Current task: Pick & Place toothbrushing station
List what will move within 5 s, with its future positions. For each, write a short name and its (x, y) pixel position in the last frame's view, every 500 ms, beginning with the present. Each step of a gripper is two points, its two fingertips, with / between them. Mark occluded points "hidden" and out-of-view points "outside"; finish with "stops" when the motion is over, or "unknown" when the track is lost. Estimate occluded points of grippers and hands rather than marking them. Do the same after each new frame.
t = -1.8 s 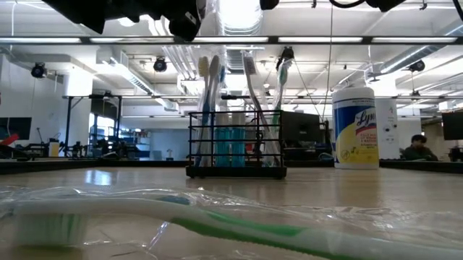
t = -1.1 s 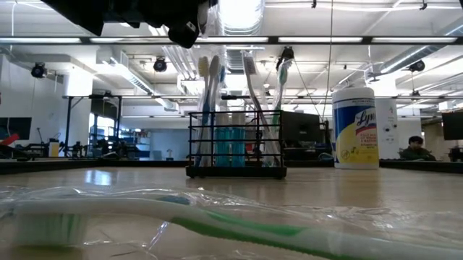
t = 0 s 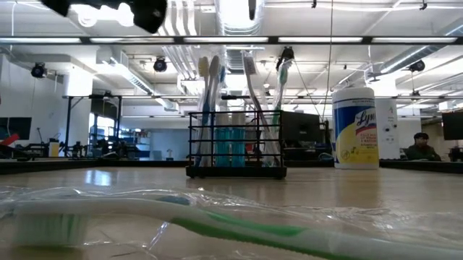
wrapped dark red toothbrush: (252, 6) (258, 32) (265, 59) (268, 79) (266, 90) (263, 101) (263, 107) stops
robot's left gripper: outside outside (95, 5)/(93, 4) (96, 6)/(94, 5) (96, 9)/(96, 9) (98, 12)/(96, 11) (98, 12)/(96, 11) (100, 16)/(99, 15) (105, 20)/(105, 20) (114, 22)/(114, 22) (119, 38)/(119, 38)
robot's right gripper: outside outside (264, 40)/(264, 40) (258, 73)/(258, 73) (257, 97)/(257, 98) (252, 93)/(258, 96) (253, 48)/(260, 55) outside outside (339, 3)/(339, 3) (352, 13)/(352, 13)

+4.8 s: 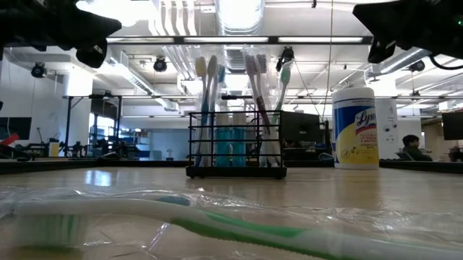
wrapped blue toothbrush: (116, 202) (116, 202) (116, 202) (116, 202) (116, 202) (116, 202) (116, 202) (116, 202) (116, 202) (116, 201) (106, 177)
robot's left gripper: (120, 32)/(120, 31) (120, 49)/(119, 48) (121, 56)/(120, 55) (122, 58)/(120, 56) (125, 59)/(124, 58) (125, 62)/(124, 61) (127, 57)/(127, 57) (130, 66)/(130, 65) (127, 79)/(126, 78) stops
robot's right gripper: (353, 10)/(353, 10) (349, 22)/(349, 22) (346, 36)/(346, 36) (340, 41)/(340, 41) (289, 35)/(289, 35) (236, 13)/(236, 13) (174, 44)/(174, 44) (111, 84)/(112, 87) (66, 110)/(80, 126) (98, 188)/(107, 186) (102, 198)/(107, 196)

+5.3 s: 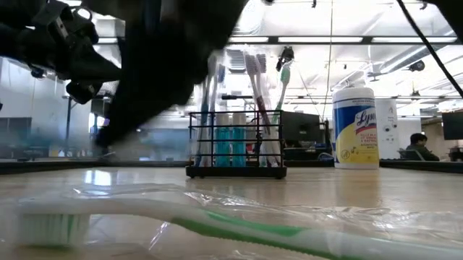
wrapped blue toothbrush: (90, 143) hidden hidden hidden (234, 14) (232, 16) (232, 16) (231, 16) (231, 16) (216, 12) (195, 10)
robot's left gripper: (125, 81)/(124, 80) (119, 88)/(118, 88) (130, 28)/(129, 27) outside (164, 7)/outside outside outside outside outside outside outside
robot's right gripper: (105, 142)/(106, 142) outside outside outside outside (223, 2)/(223, 3) (222, 3)/(222, 3) (222, 3)/(222, 3) (222, 2)/(222, 3) outside outside

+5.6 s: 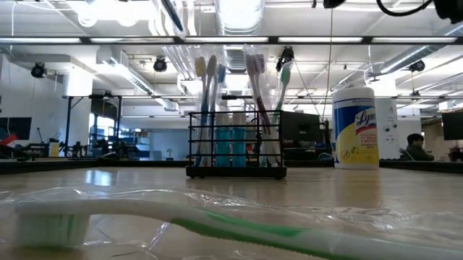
wrapped blue toothbrush: (169, 9) (195, 57) (205, 91) (207, 103) (208, 108) (207, 106) (207, 109) stops
robot's left gripper: outside (200, 35)/(200, 34) (214, 72)/(213, 72) (219, 98)/(219, 98) (221, 104)/(221, 103) (220, 93)/(216, 89) (211, 63)/(207, 57) (185, 14)/(176, 4) outside (96, 10)/(94, 9) (84, 5)/(84, 4)

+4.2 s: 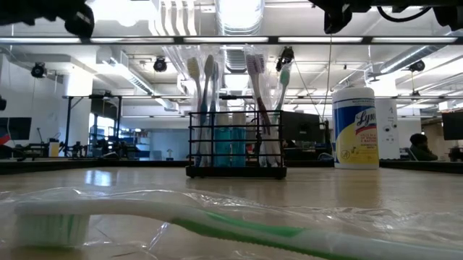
wrapped green and white toothbrush: (233, 227) (233, 227) (233, 227) (233, 227) (233, 227) (233, 227) (247, 225) (267, 164) hidden (301, 4) (297, 19)
robot's left gripper: outside (96, 14)/(94, 12) (85, 6)/(83, 5) (97, 15)/(96, 14) (89, 11)/(89, 10) (89, 18)/(88, 17) (92, 22)/(91, 22) (99, 27)/(98, 26) (100, 32)/(99, 31) (103, 33)/(102, 32) (111, 54)/(110, 54)
robot's right gripper: outside outside outside outside (111, 0)/(123, 12) (90, 90)/(147, 119) (122, 185)/(179, 186) (175, 215)/(184, 212) outside outside outside

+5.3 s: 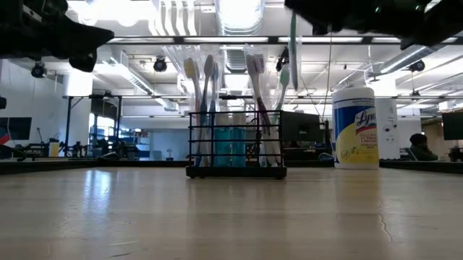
wrapped green and white toothbrush: (293, 35) (275, 48) (269, 72) (265, 92) (266, 95) (266, 98) (271, 110) stops
robot's left gripper: (111, 41)/(111, 41) (117, 46)/(117, 46) (118, 47)/(117, 47) (118, 47)/(118, 46) (119, 44)/(119, 44) (119, 48)/(119, 48) (120, 48)/(120, 48) (120, 49)/(120, 48) (120, 50)/(120, 50) (119, 48)/(119, 48) (115, 24)/(115, 24)
robot's right gripper: (285, 1)/(285, 1) (270, 15)/(270, 15) (260, 41)/(260, 41) (257, 62)/(257, 62) (257, 64)/(257, 64) (260, 71)/(260, 71) (269, 83)/(269, 83) (271, 92)/(271, 92) (268, 88)/(269, 90) (269, 83)/(270, 85) (273, 58)/(274, 61)

